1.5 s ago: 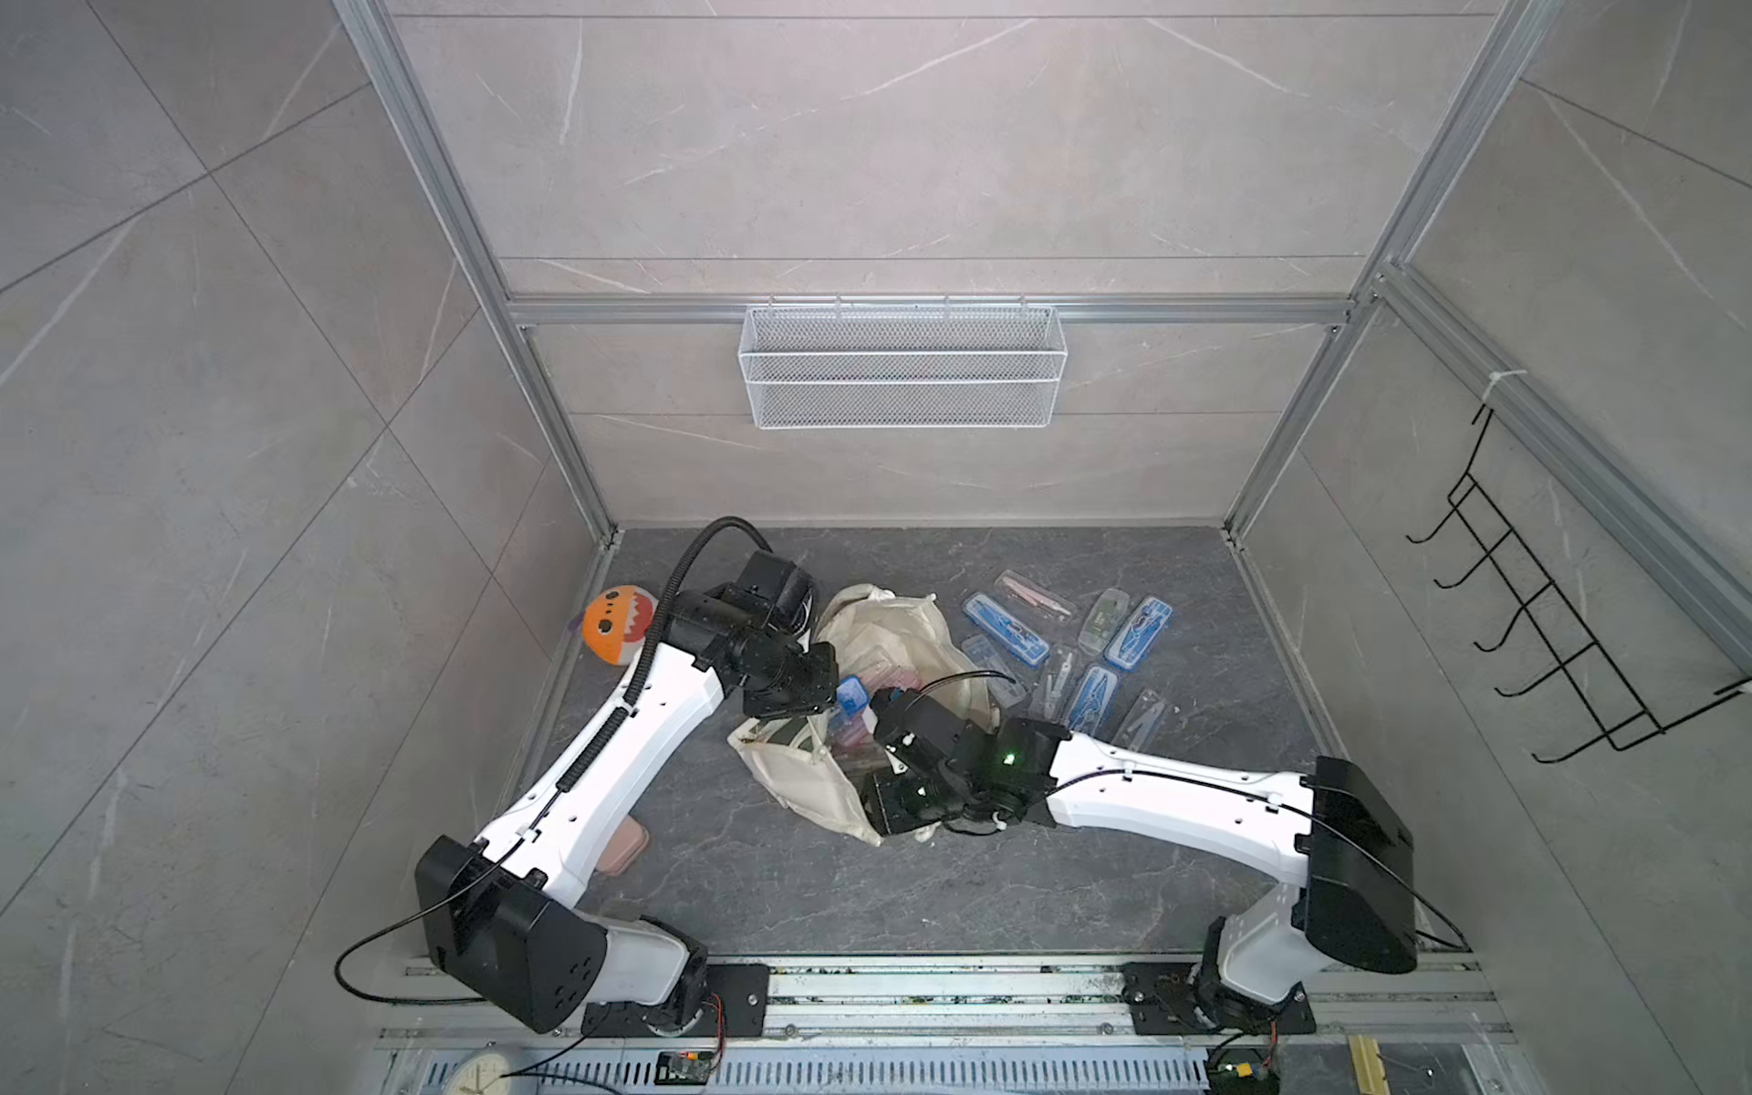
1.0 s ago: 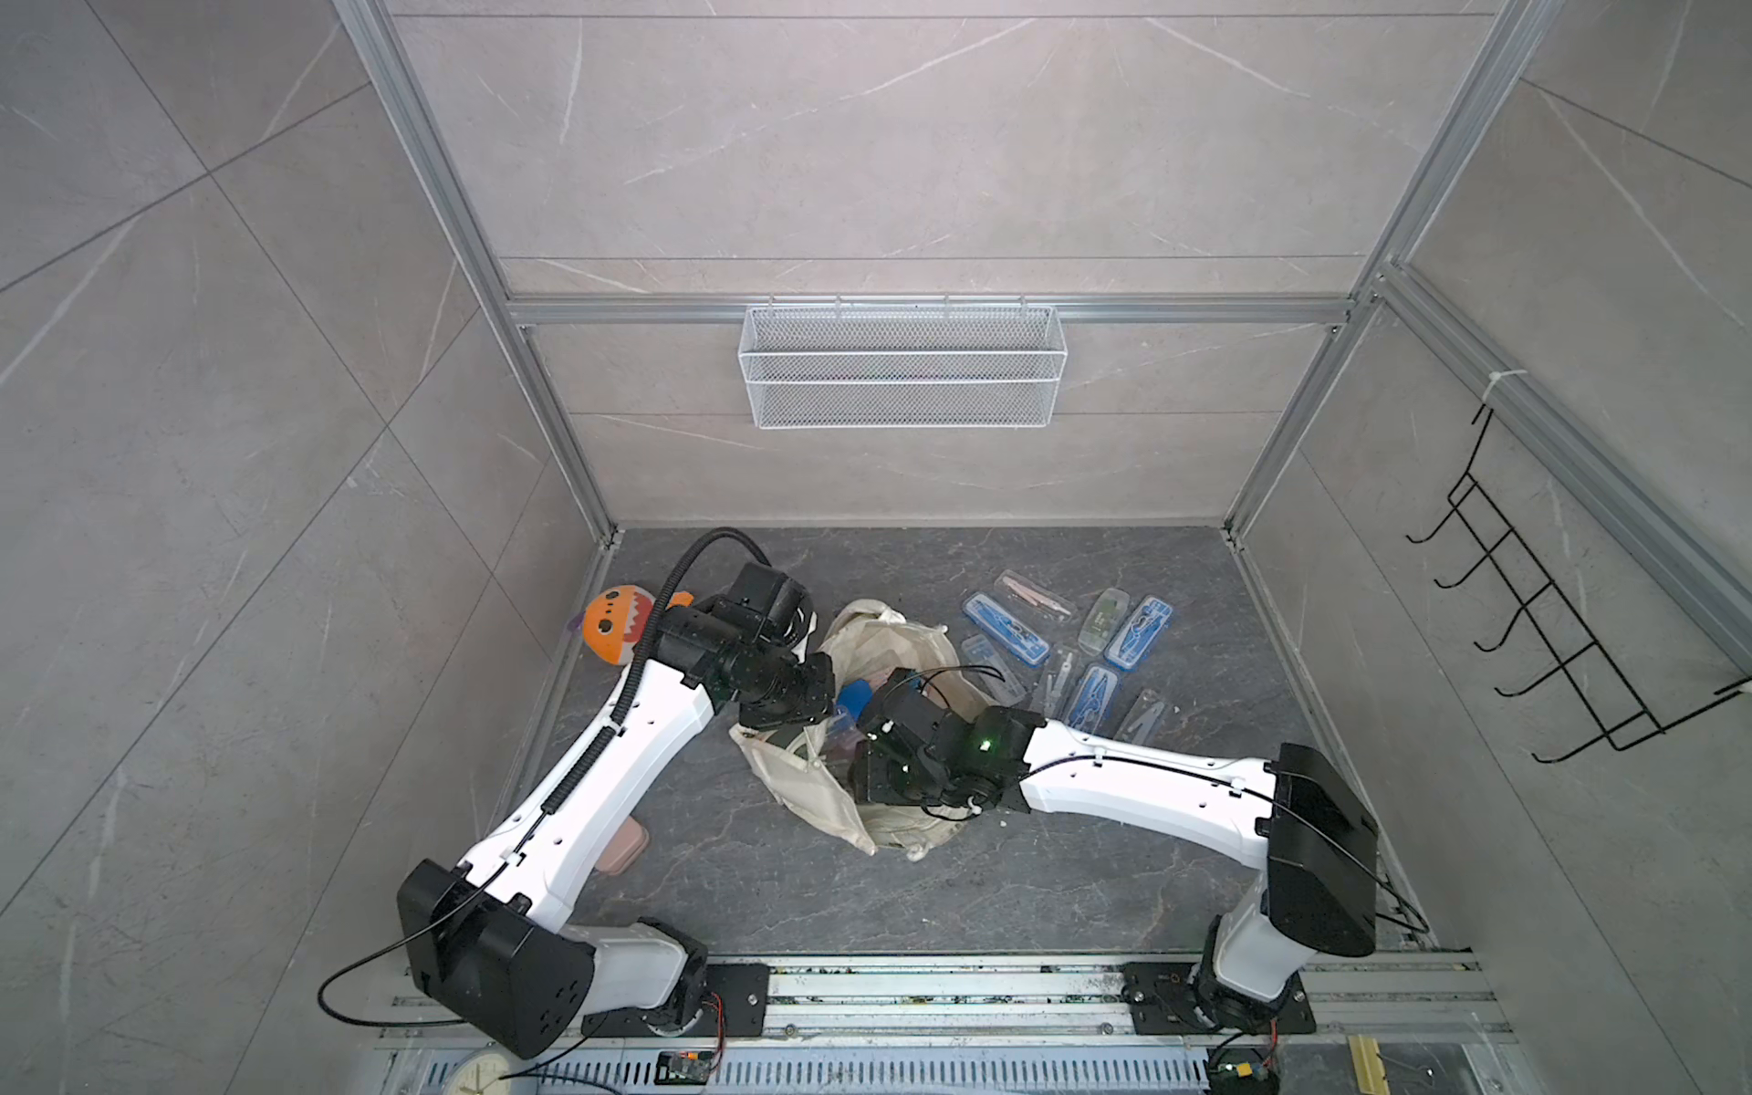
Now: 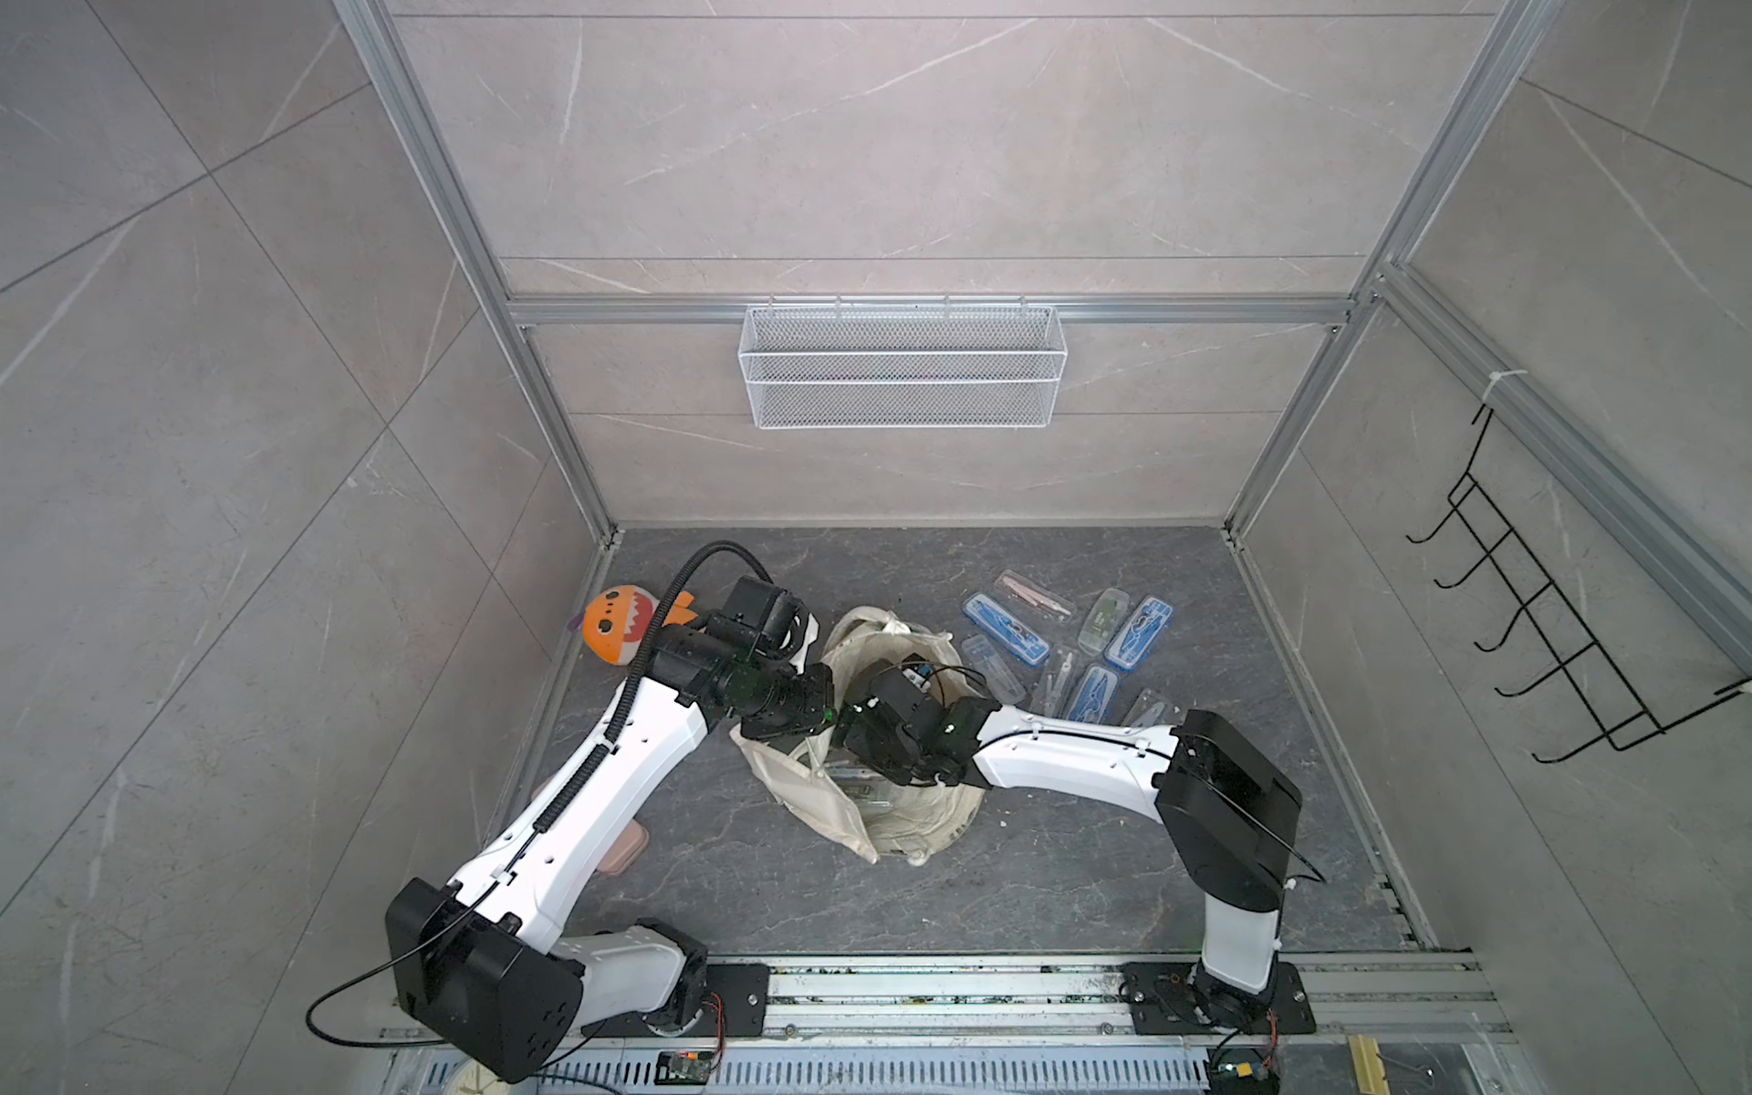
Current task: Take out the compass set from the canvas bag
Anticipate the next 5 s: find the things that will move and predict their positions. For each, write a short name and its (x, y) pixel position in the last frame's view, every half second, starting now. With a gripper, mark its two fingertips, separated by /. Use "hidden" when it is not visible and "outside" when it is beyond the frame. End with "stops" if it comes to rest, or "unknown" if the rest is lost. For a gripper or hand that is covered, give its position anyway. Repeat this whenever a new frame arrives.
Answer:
clear green compass case: (860, 788) (860, 785) (860, 781) (860, 777) (860, 774) (860, 770) (864, 752) (865, 750) hidden hidden hidden
robot's right gripper: (831, 726)/(872, 750) (817, 721)/(852, 749) (817, 718)/(836, 736) (843, 701)/(860, 714) (867, 708)/(894, 725) (851, 692)/(882, 718) (846, 683)/(862, 699) (852, 684)/(860, 691) (874, 692)/(881, 697) (890, 694)/(912, 710) (891, 713)/(917, 737)

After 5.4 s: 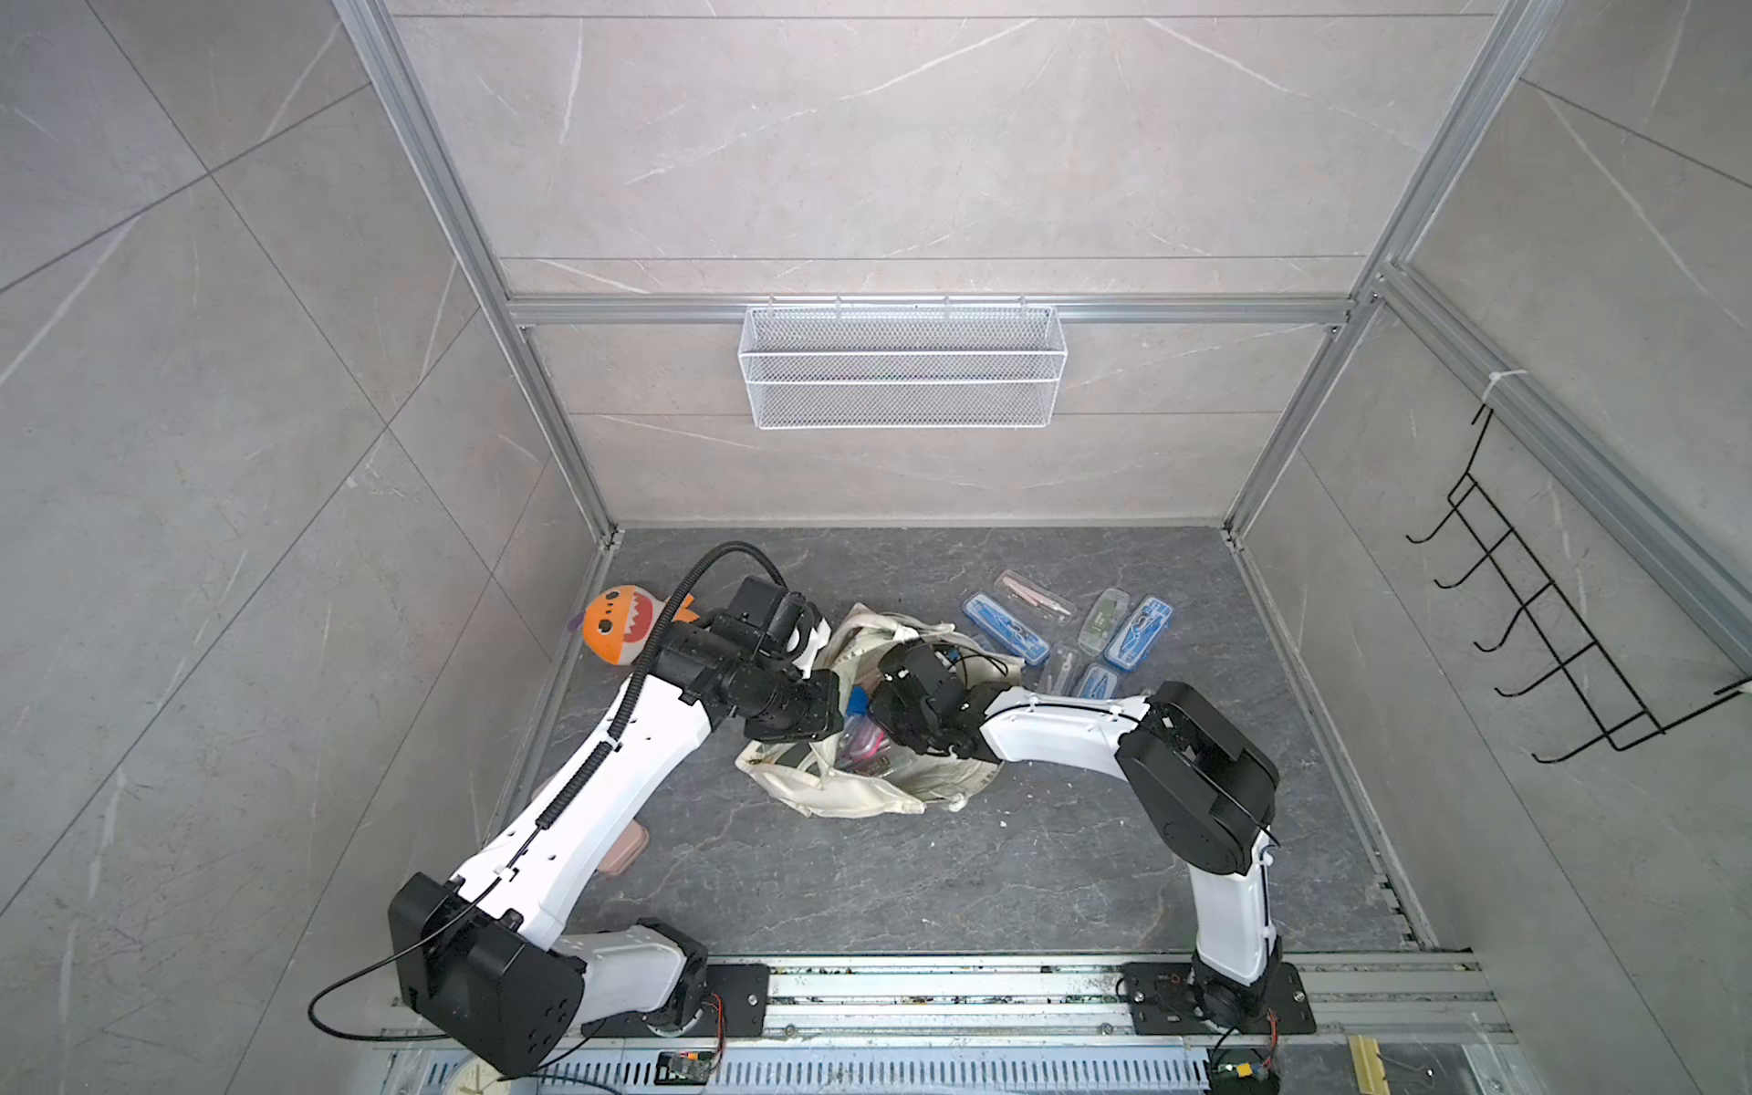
pink compass case: (871, 731) (865, 704) (943, 688) (1003, 694) (998, 784) (1003, 801) stops
robot's left gripper: (835, 726)/(841, 725) (829, 720)/(835, 719) (827, 718)/(833, 717) (808, 708)/(814, 706) (788, 697)/(793, 695) (793, 698)/(799, 696) (800, 699)/(806, 697) (806, 705)/(811, 703) stops
robot's right gripper: (870, 705)/(879, 713) (855, 692)/(864, 697) (914, 673)/(924, 677) (1001, 688)/(1011, 692) (996, 797)/(1006, 802) (994, 787)/(1003, 794) (1002, 786)/(1016, 799) (1013, 747)/(1039, 767) (873, 720)/(901, 722) (829, 807)/(854, 801) (814, 831)/(842, 822)

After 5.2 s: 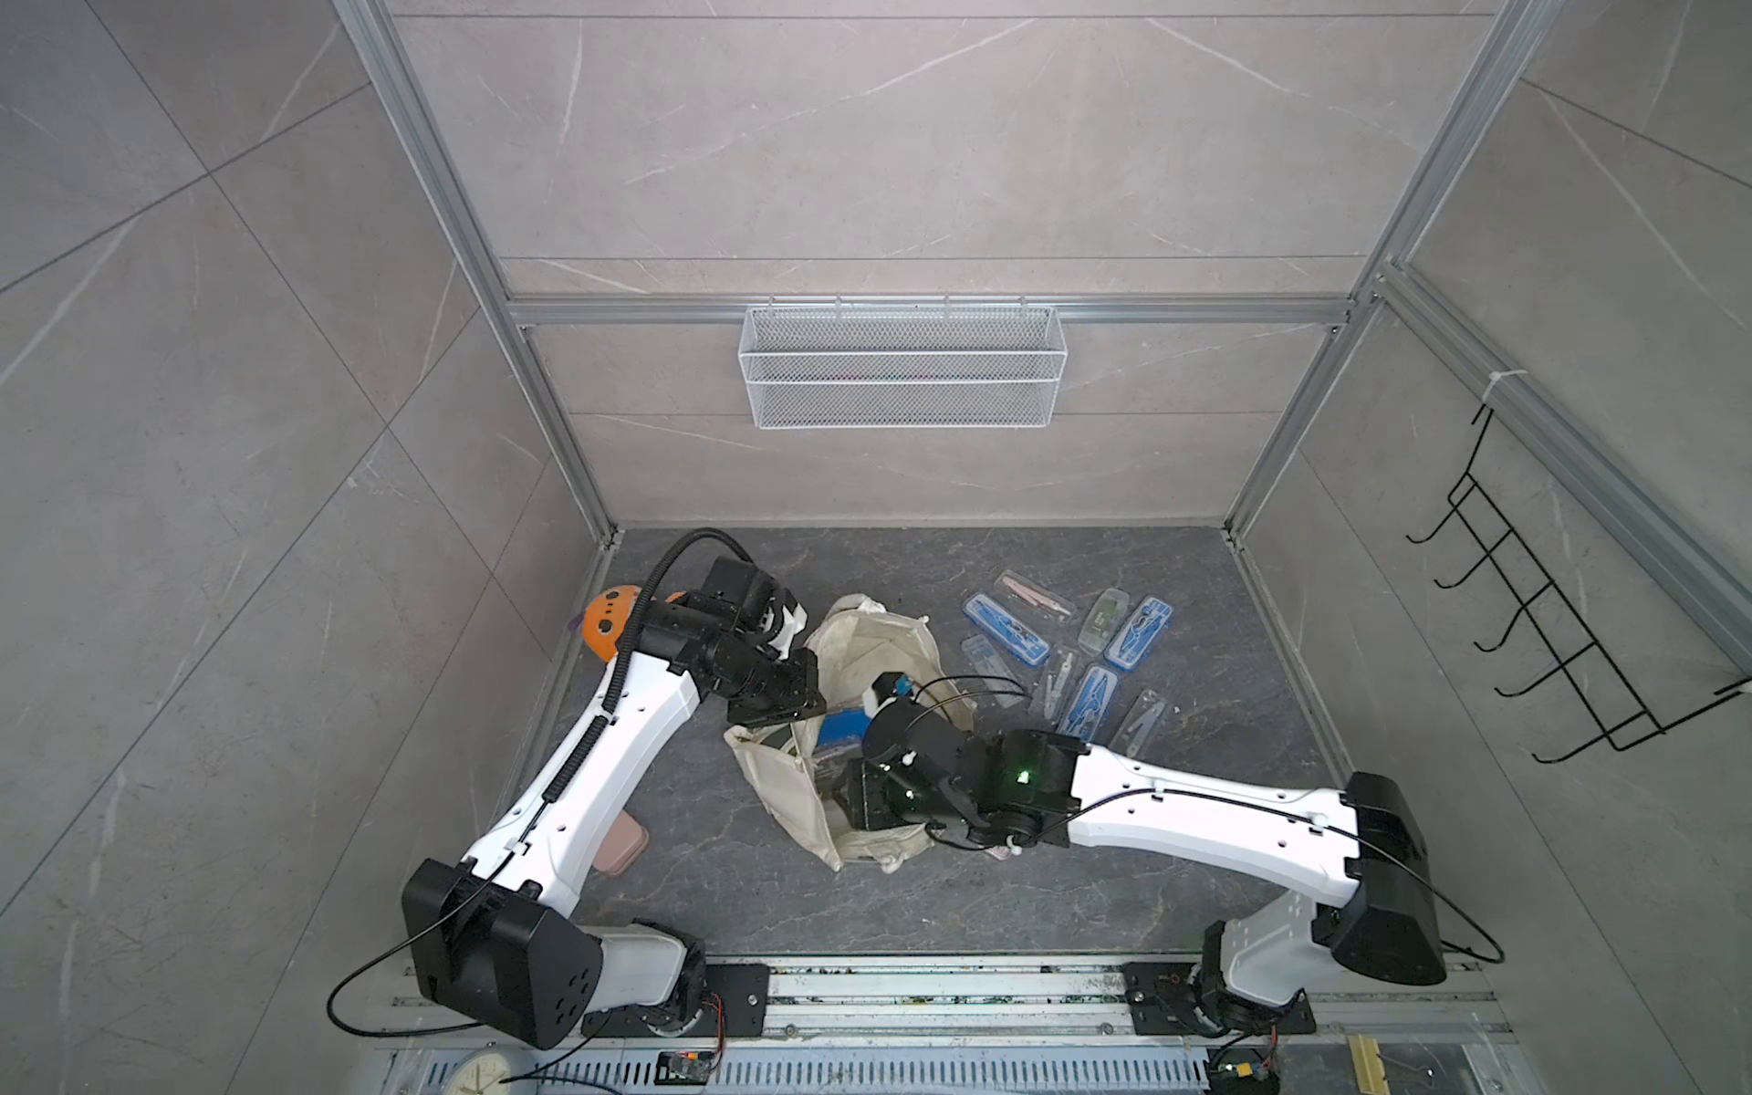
robot's right gripper: (834, 791)/(870, 787) (845, 772)/(884, 791) (841, 748)/(875, 779) (822, 735)/(836, 748) (836, 714)/(846, 722) (847, 716)/(881, 738) (835, 745)/(873, 774) (815, 741)/(836, 757) (809, 722)/(821, 731) (831, 702)/(843, 711) (830, 723)/(858, 747)

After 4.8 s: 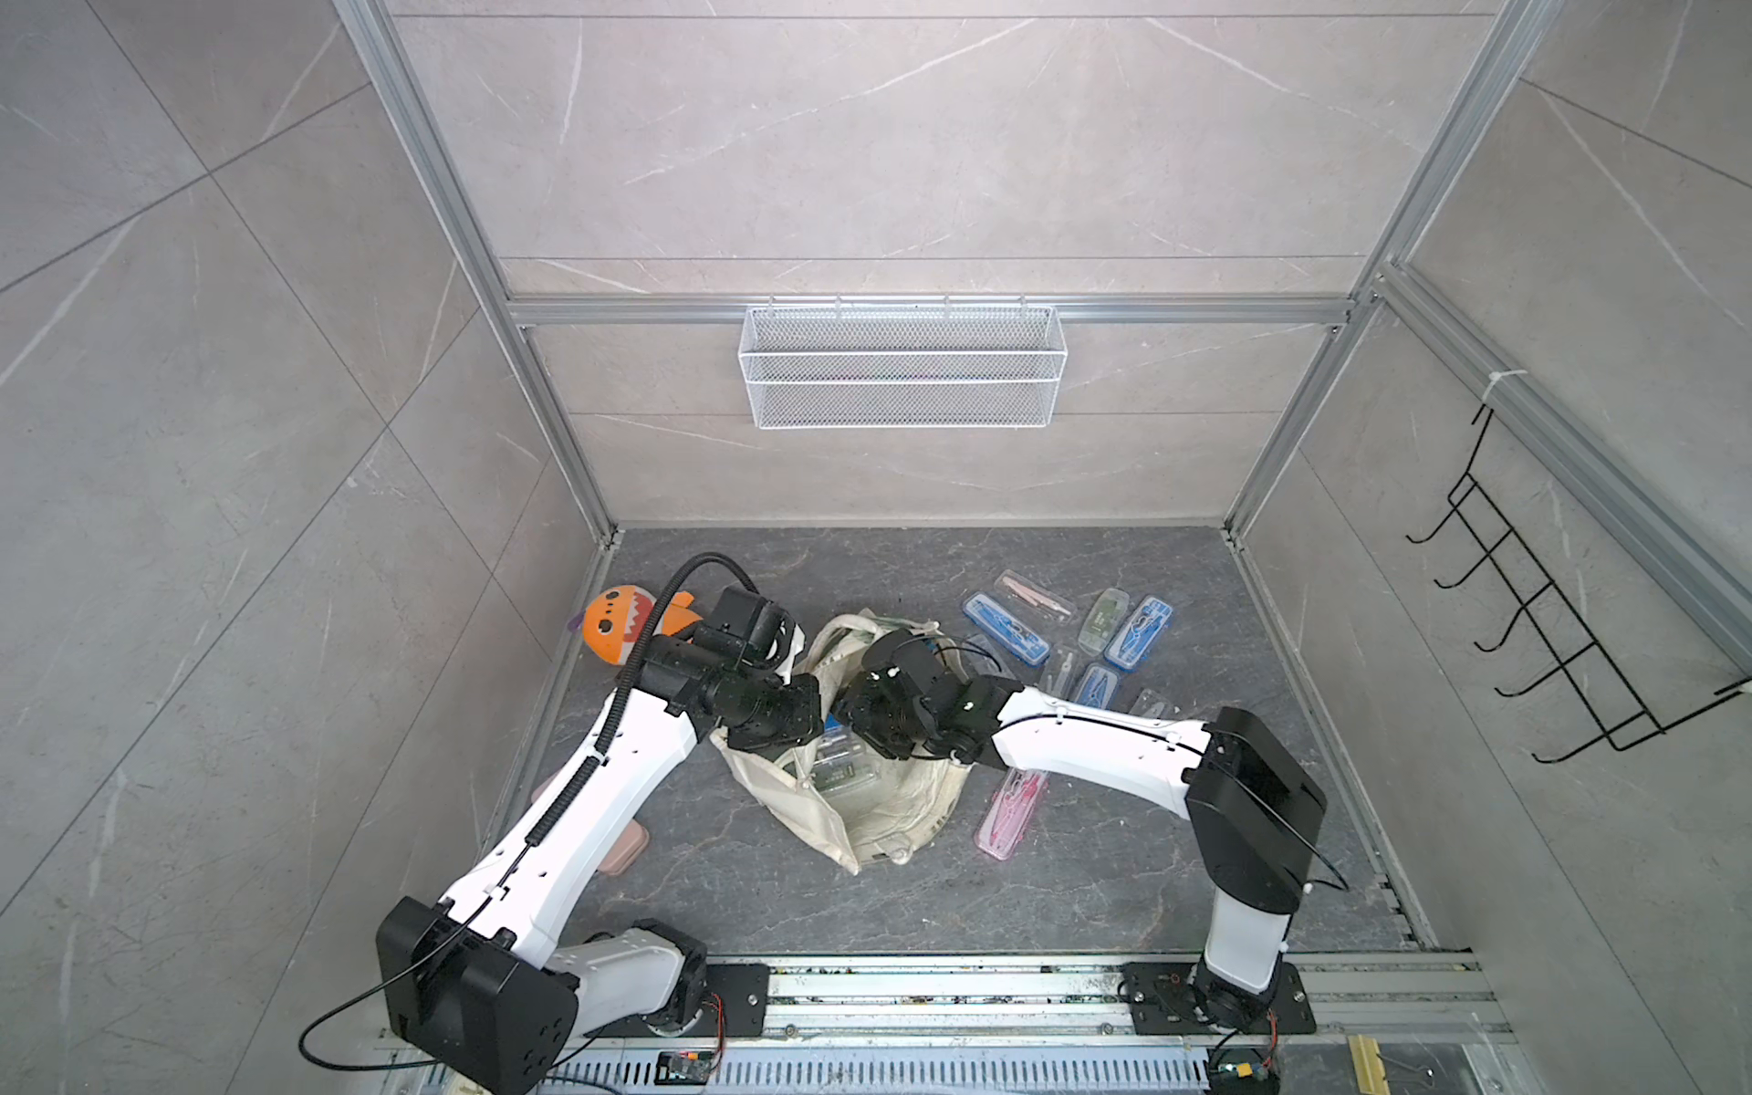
clear green compass case: (846, 766) (846, 766) (844, 766) (840, 761) (838, 756) (838, 756) hidden (832, 753) (832, 751) (857, 731) (913, 704)
robot's right gripper: (830, 705)/(856, 725) (824, 727)/(853, 755) (793, 717)/(816, 747) (791, 714)/(802, 728) (833, 689)/(843, 702) (845, 713)/(877, 747) (816, 733)/(844, 765) (806, 709)/(819, 723) (820, 702)/(827, 710) (835, 712)/(843, 720) (934, 663)/(944, 668)

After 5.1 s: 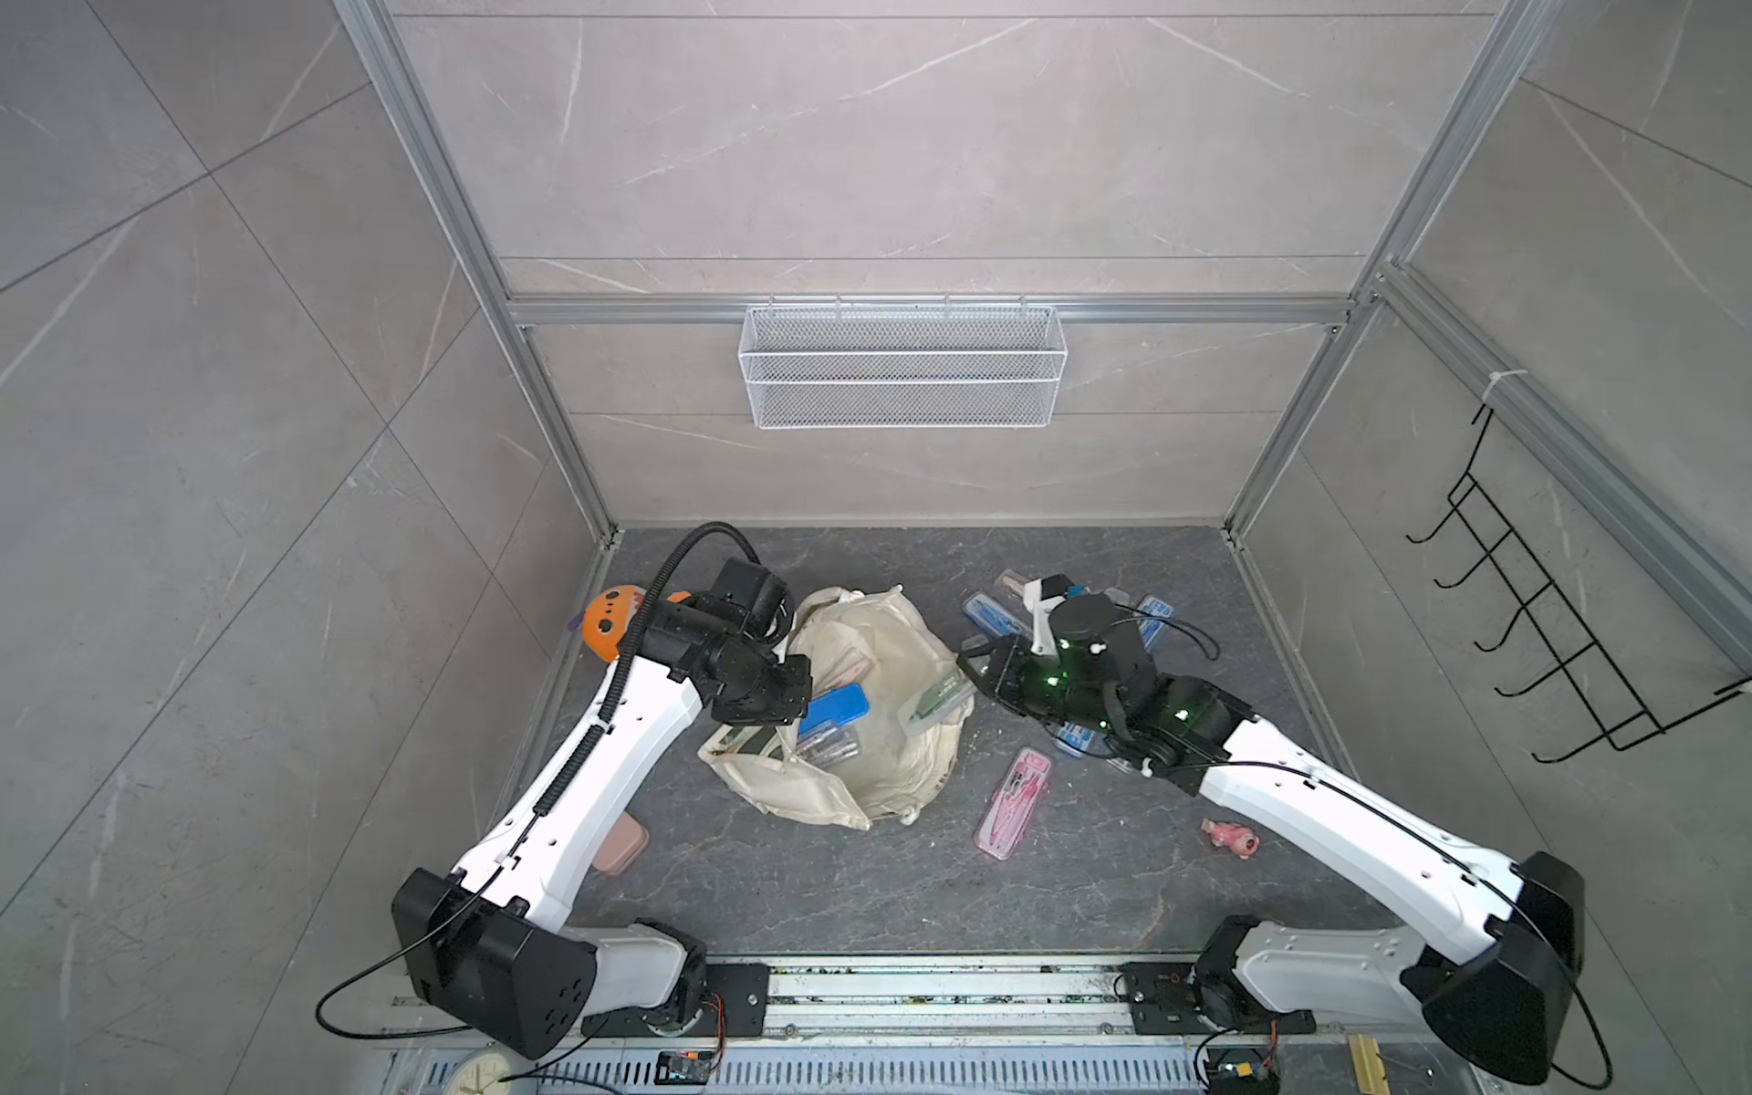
clear green compass case: (936, 701) (1043, 783) (1059, 816) stops
robot's left gripper: (792, 708)/(798, 708) (791, 697)/(797, 696) (795, 696)/(802, 695) (798, 696)/(804, 695) (797, 702)/(803, 701) (799, 707)/(805, 706) (798, 711)/(804, 710) (784, 716)/(794, 714) (711, 729)/(755, 710) (744, 790)/(780, 756) (747, 806)/(795, 762)
robot's right gripper: (959, 659)/(969, 665) (1053, 742)/(1062, 749) (1067, 784)/(1076, 791) (1066, 776)/(1092, 796) (1057, 731)/(1086, 748) (938, 751)/(976, 758) (934, 745)/(948, 748) (922, 749)/(924, 749) (912, 750)/(914, 750) (900, 753)/(901, 753) (893, 754)/(894, 754)

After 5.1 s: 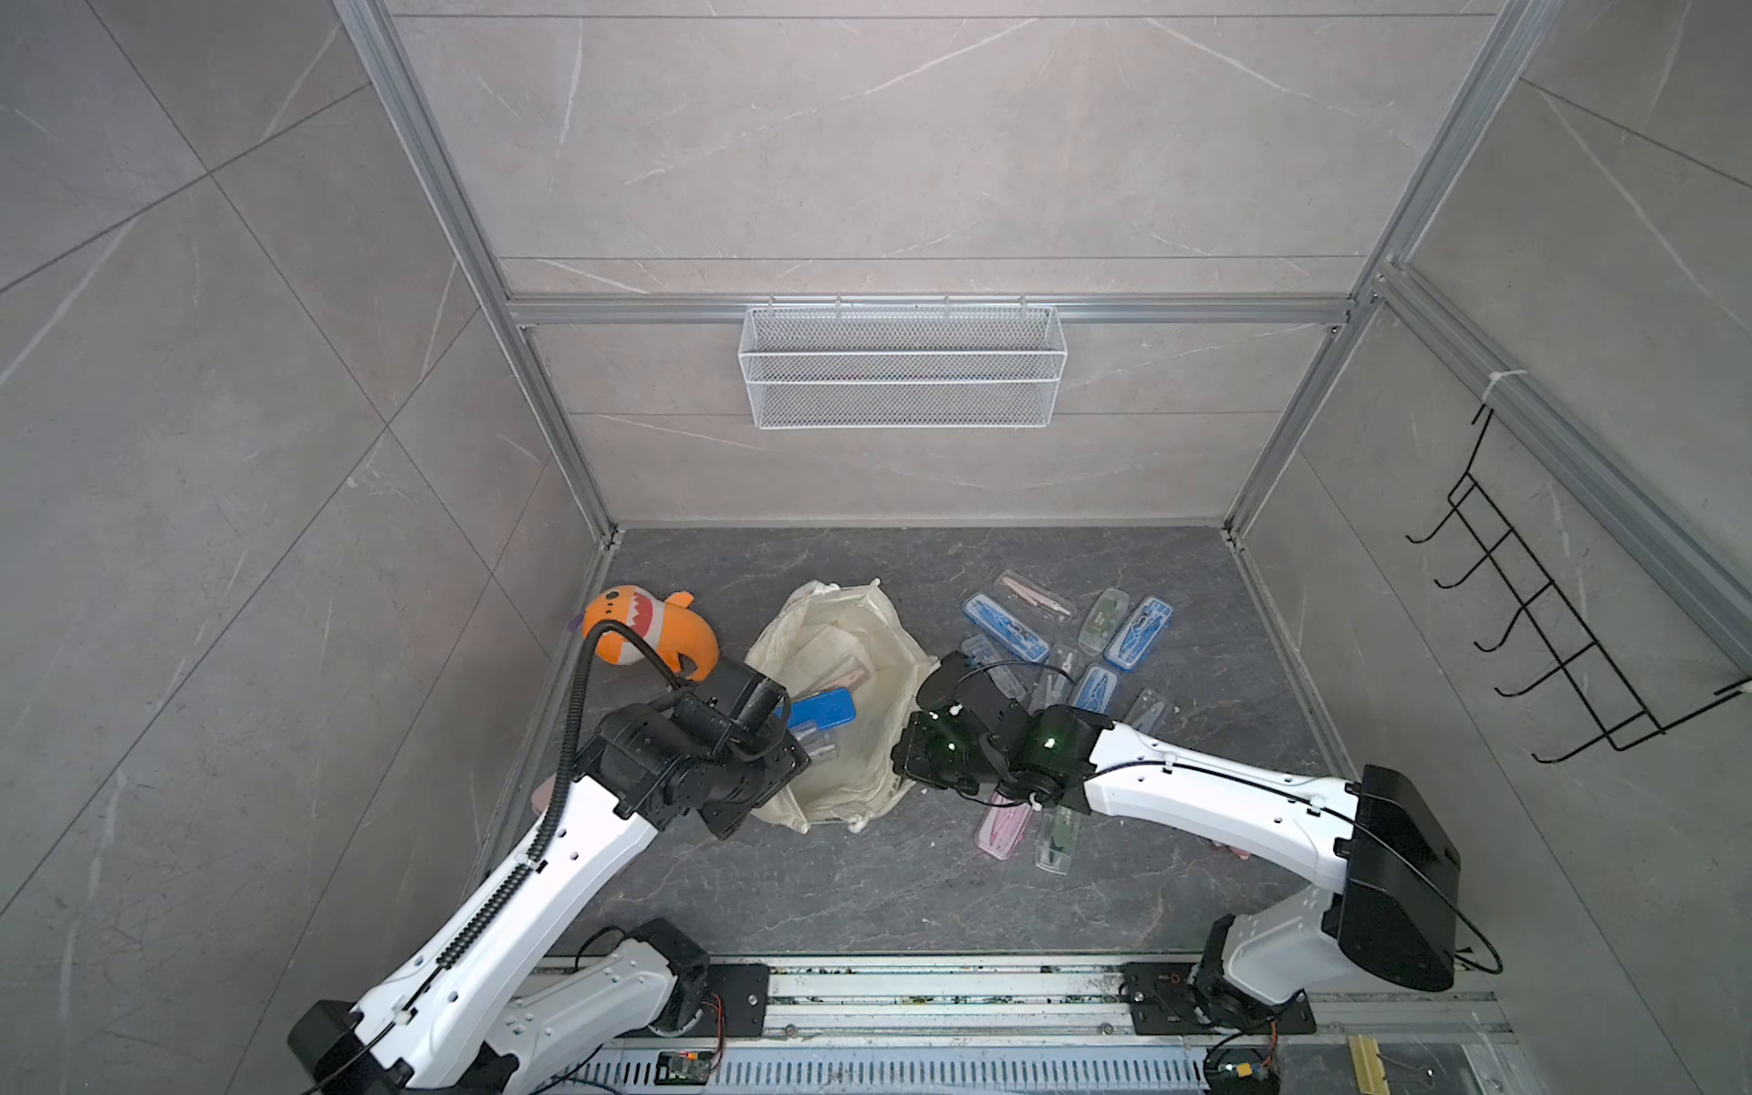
cream canvas bag: (829, 706) (838, 720) stops
clear pale pink compass case: (797, 747) (799, 750) (808, 755) (813, 759) (819, 766) (819, 766) (818, 767) (815, 769) (815, 766) (840, 754) (962, 703)
robot's left gripper: (748, 800)/(795, 757) (781, 802)/(783, 800) (805, 816)/(808, 814) (802, 812)/(804, 811) (802, 819)/(804, 817) (803, 820)/(805, 819) (803, 820)/(805, 819) (802, 825)/(805, 823) (805, 823)/(807, 822) (807, 815)/(809, 813) (808, 810)/(810, 808)
robot's right gripper: (893, 754)/(894, 755) (888, 753)/(899, 757) (864, 734)/(890, 740) (811, 750)/(842, 761) (784, 735)/(822, 745) (790, 737)/(828, 742) (771, 742)/(806, 750) (776, 752)/(791, 759) (781, 745)/(790, 750) (857, 724)/(866, 728) (1017, 646)/(1025, 653)

